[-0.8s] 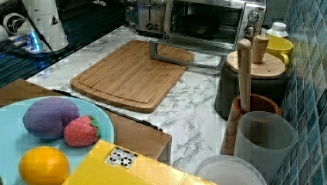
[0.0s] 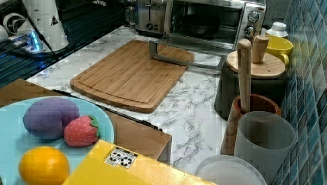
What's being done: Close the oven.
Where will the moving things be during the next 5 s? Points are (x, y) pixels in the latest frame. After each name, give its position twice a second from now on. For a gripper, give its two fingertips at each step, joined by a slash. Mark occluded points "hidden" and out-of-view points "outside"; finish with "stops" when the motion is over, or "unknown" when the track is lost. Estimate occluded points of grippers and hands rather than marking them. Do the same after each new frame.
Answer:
glass toaster oven door: (193, 50) (193, 50) (193, 50) (193, 50) (193, 50) (193, 50) (193, 50) (193, 50) (193, 49) (194, 45) (197, 32)
robot gripper: outside outside (187, 30)/(186, 27) (184, 47)/(186, 43) (181, 64)/(186, 59) (180, 62)/(184, 58) (178, 61)/(182, 57) (176, 59)/(180, 56) (174, 56)/(178, 54) (176, 50)/(179, 48) (187, 29)/(189, 27)

